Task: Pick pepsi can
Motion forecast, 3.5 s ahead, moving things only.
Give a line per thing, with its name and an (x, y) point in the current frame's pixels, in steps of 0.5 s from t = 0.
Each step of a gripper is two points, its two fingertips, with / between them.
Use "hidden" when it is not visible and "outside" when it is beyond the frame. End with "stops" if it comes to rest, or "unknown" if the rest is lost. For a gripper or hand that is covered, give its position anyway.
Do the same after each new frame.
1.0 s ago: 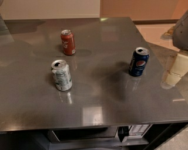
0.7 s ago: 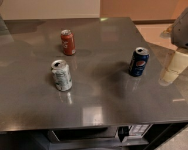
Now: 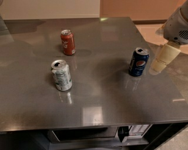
blue Pepsi can: (139, 62) (139, 62) (139, 62) (139, 62) (139, 62) (138, 58) (136, 50) (133, 40)
robot gripper: (152, 72)/(157, 33) (147, 69)/(153, 35) (142, 69)/(150, 39) (138, 70)/(146, 45) (136, 66)/(141, 51) (136, 61)/(140, 47) (134, 53)/(138, 39) (132, 43)/(136, 29)

